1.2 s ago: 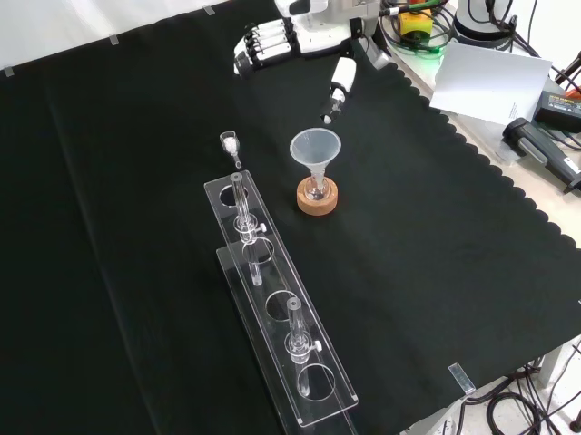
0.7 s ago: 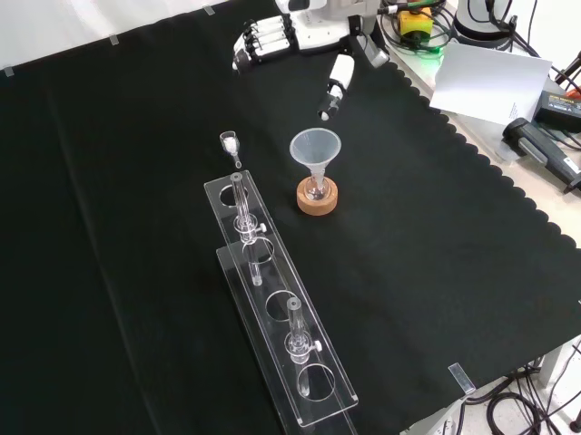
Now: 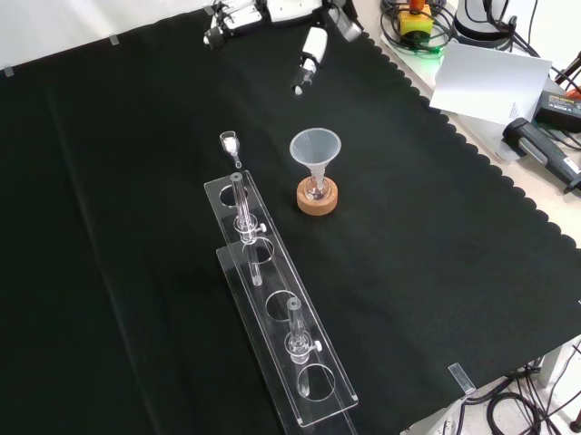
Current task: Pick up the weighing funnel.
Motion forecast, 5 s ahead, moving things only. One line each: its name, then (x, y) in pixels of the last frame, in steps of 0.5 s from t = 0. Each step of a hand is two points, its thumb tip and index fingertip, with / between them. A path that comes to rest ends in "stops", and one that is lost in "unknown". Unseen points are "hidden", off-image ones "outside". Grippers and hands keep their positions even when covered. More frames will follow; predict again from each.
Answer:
five-fingered robot hand: (297, 92)/(211, 48) (275, 80)/(191, 47) (274, 101)/(200, 79) (272, 115)/(206, 100) (268, 125)/(208, 113) (263, 133)/(209, 126) (254, 139)/(203, 133) (248, 146)/(202, 140) (245, 152)/(205, 147) (243, 153)/(213, 149) (241, 155)/(214, 150)

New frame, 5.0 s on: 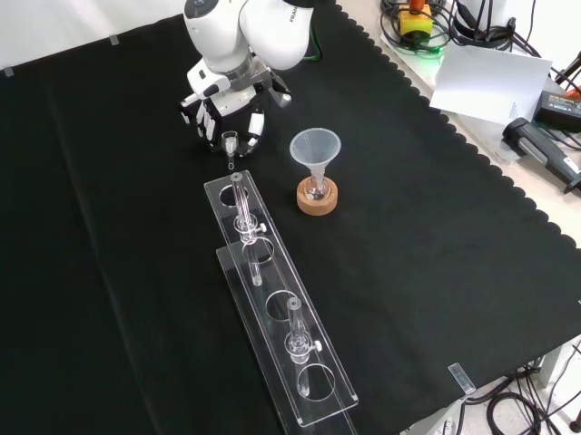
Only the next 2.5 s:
small glass weighing funnel: (230, 147) (231, 147) (233, 143) (232, 136) (231, 126) (232, 116)
five-fingered robot hand: (241, 155)/(214, 150) (241, 155)/(215, 150) (243, 154)/(218, 149) (242, 149)/(216, 141) (242, 139)/(214, 131) (244, 129)/(214, 121)

